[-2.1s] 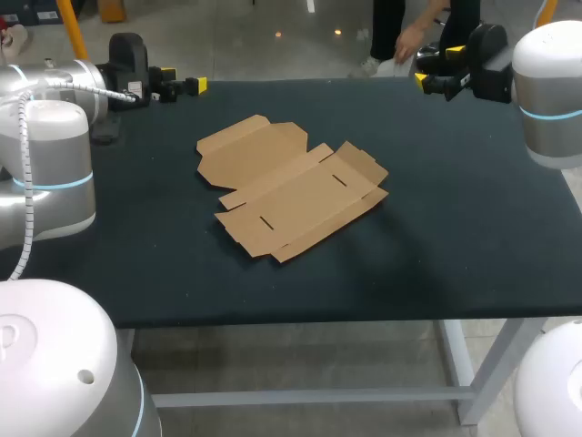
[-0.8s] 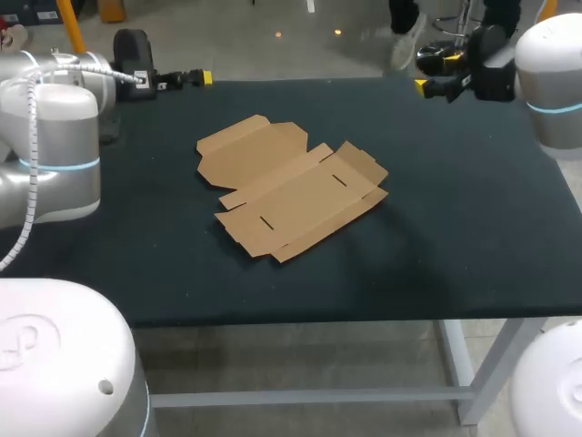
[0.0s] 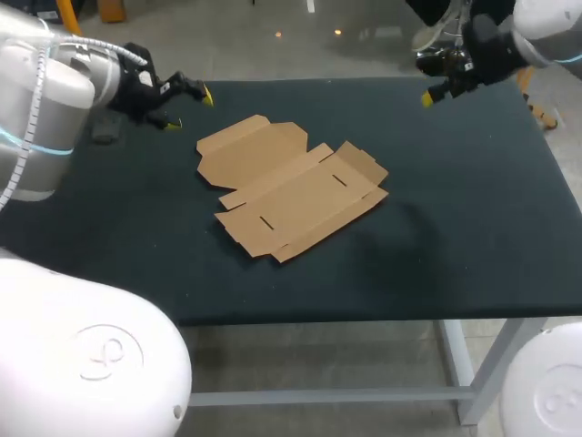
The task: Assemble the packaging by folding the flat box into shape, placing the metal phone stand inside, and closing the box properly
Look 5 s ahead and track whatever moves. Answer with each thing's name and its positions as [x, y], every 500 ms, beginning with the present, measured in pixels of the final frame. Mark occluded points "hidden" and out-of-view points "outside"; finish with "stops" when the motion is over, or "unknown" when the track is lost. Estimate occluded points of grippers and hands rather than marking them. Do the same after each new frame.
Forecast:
robot's left gripper: [189, 110] [185, 116] [191, 119] [190, 132] [188, 141] [188, 146] [190, 150] [188, 152] [187, 154] [188, 156] [192, 156]
robot's right gripper: [443, 96] [443, 106] [439, 109] [422, 124] [396, 135] [374, 149] [367, 158] [362, 160] [368, 169] [372, 186] [379, 179]

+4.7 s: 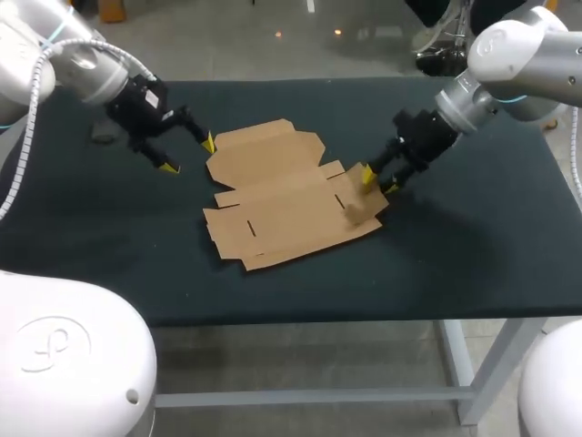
flat brown cardboard box: [285, 196] [285, 197] [286, 199] [287, 202] [290, 204] [290, 207] [286, 200] [286, 199] [285, 200] [283, 206] [284, 208]
robot's right gripper: [378, 184] [375, 175] [365, 176] [363, 183] [367, 181] [369, 188] [368, 189] [366, 196] [370, 201] [364, 207] [365, 209]

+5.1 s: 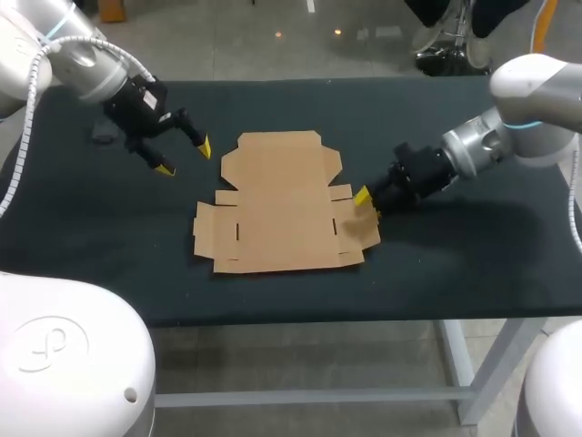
robot's left gripper: [186, 159] [186, 154] [181, 155] [178, 157] [174, 165] [178, 165] [190, 178] [194, 188] [196, 194] stops
robot's right gripper: [365, 209] [384, 196] [406, 163] [403, 144] [397, 154] [397, 154] [386, 170] [374, 179] [367, 186] [360, 190] [359, 189]

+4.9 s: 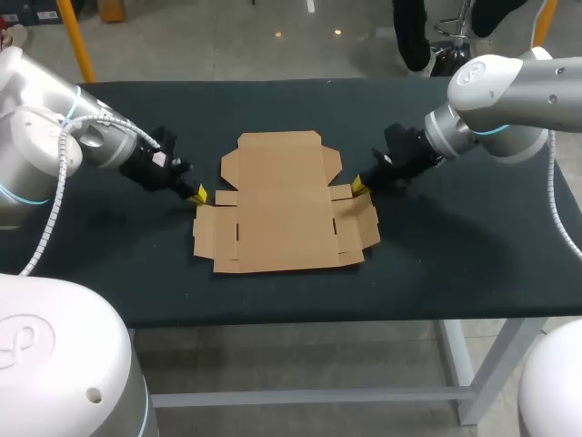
robot's left gripper: [199, 196] [198, 192] [203, 196] [210, 197] [212, 196] [216, 196] [222, 194] [226, 194] [232, 192] [235, 192] [237, 193]
robot's right gripper: [359, 189] [357, 189] [356, 188] [355, 188] [352, 187] [349, 187] [347, 187] [344, 185] [341, 186] stops

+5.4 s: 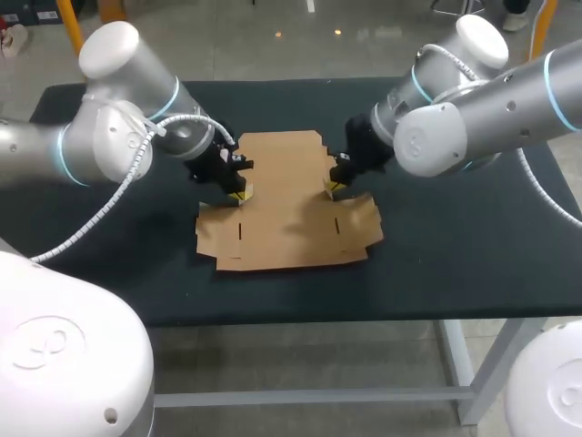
robot's left gripper: [240, 192] [243, 193] [245, 195] [245, 195] [239, 189] [224, 181] [212, 176] [202, 184] [193, 209] [179, 242] [178, 263]
robot's right gripper: [336, 185] [332, 187] [330, 192] [330, 192] [338, 184] [352, 180] [366, 174] [382, 172] [401, 195] [409, 229] [412, 252]

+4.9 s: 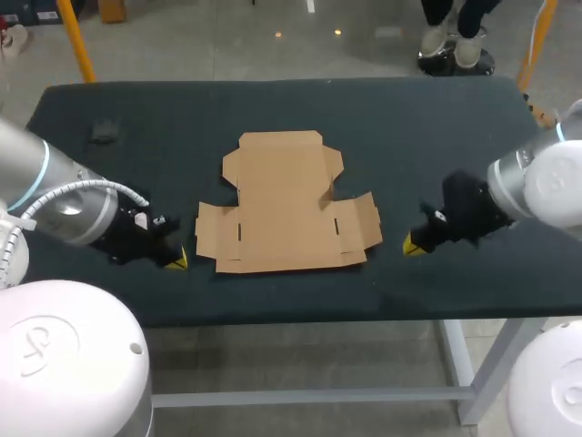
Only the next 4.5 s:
robot's left gripper: [178, 260] [180, 274] [188, 275] [194, 273] [196, 274] [198, 275] [204, 278] [214, 275] [213, 274] [201, 270]
robot's right gripper: [412, 249] [409, 258] [395, 263] [384, 263] [380, 263] [375, 262] stops

